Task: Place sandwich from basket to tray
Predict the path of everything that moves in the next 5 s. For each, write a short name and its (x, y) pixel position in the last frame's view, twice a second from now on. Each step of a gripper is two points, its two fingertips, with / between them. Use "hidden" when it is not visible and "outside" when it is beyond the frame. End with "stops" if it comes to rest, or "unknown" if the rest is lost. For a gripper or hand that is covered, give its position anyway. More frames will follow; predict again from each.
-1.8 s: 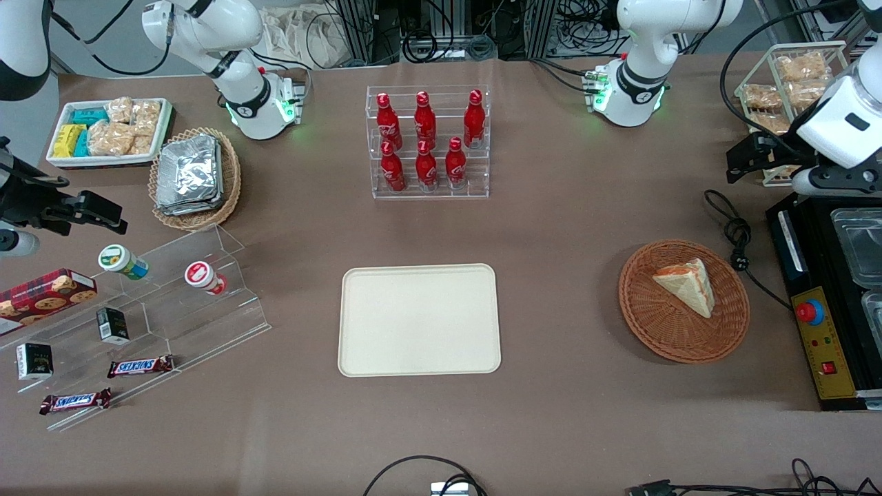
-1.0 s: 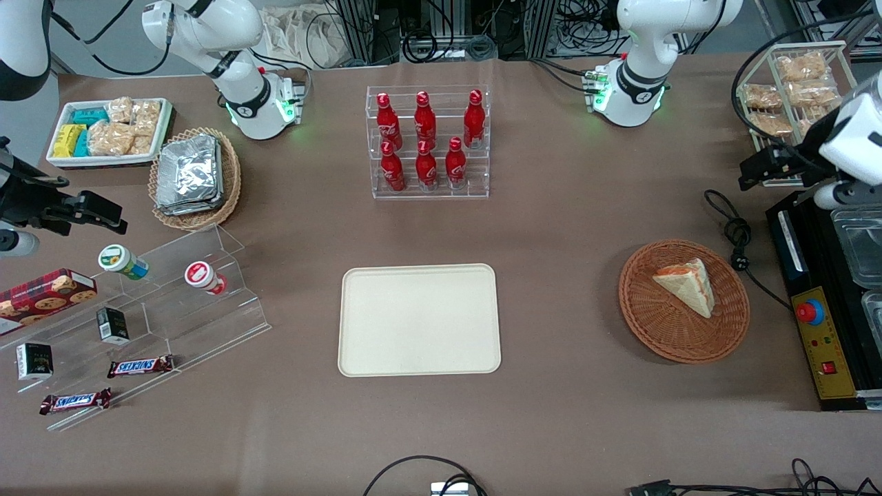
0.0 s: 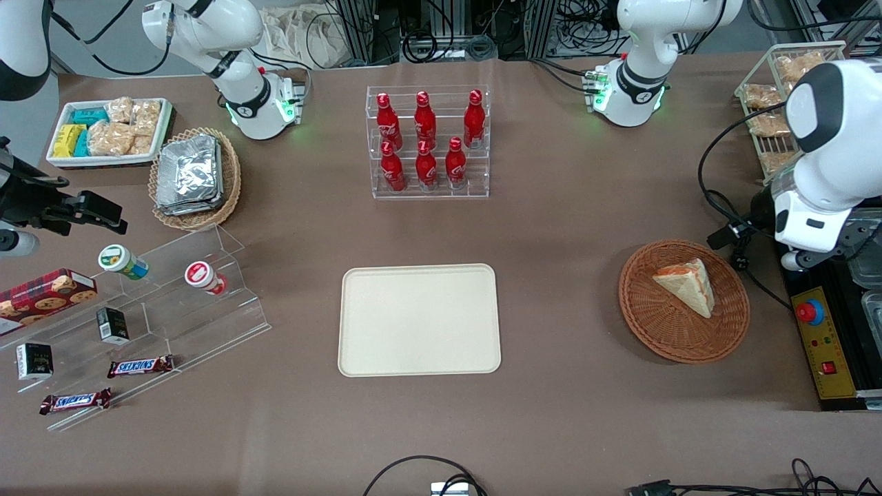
gripper: (712, 244)/(750, 223) (713, 257)/(744, 234) (714, 267)/(739, 241) (702, 278)/(723, 250) (693, 284)/(712, 256) (690, 289)/(707, 260) (682, 293)/(698, 266) (679, 294)/(694, 267) (682, 287)/(687, 277) (685, 285)/(688, 279) (670, 274)/(677, 270)

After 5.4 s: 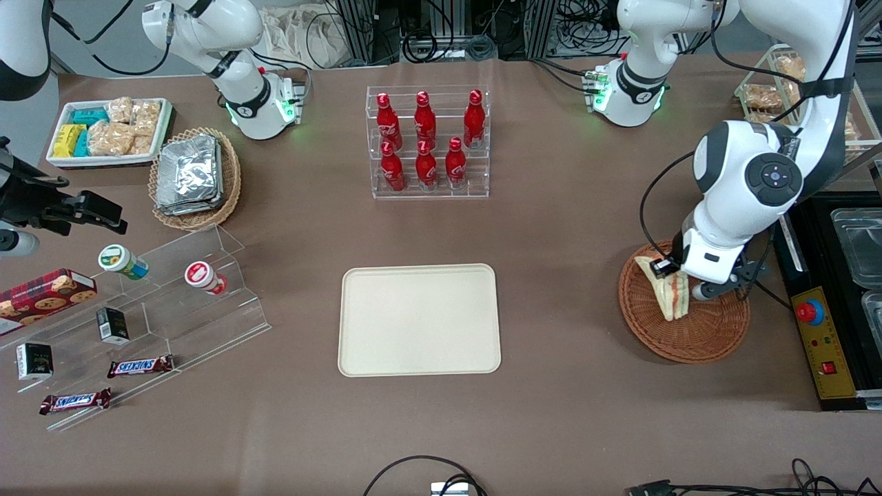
triangular sandwich: (667, 287) (635, 288) (586, 295) (521, 301) (483, 306) (464, 309) stops
gripper: (661, 274)/(669, 271) (631, 273)/(640, 271) (582, 273)/(592, 272) (515, 278)/(524, 277) (479, 288)/(488, 288) (462, 296)/(470, 296) (460, 300)/(467, 299) (460, 300)/(470, 300) (448, 301)/(480, 299) (443, 310)/(481, 306) (476, 311)/(518, 300)

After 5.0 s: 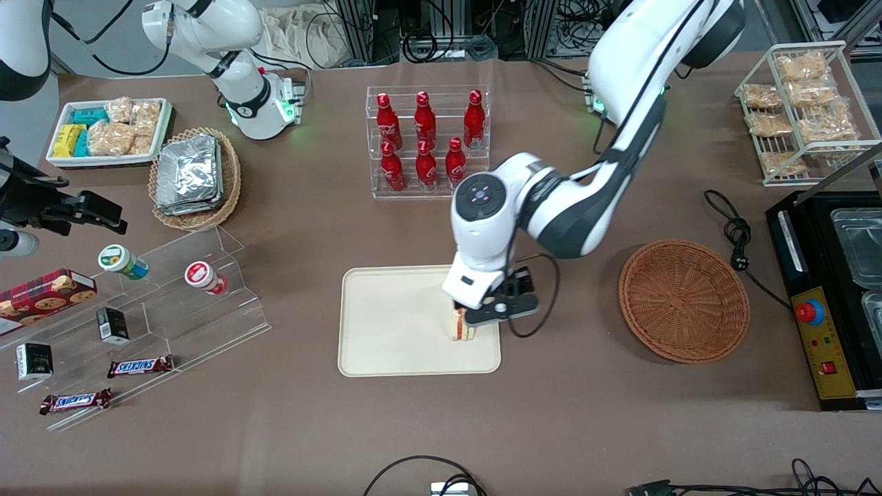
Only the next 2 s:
gripper: (476, 311)/(518, 300) (566, 318)/(612, 295) (643, 290)/(695, 269) (700, 261)/(756, 244) (744, 211)/(804, 202)

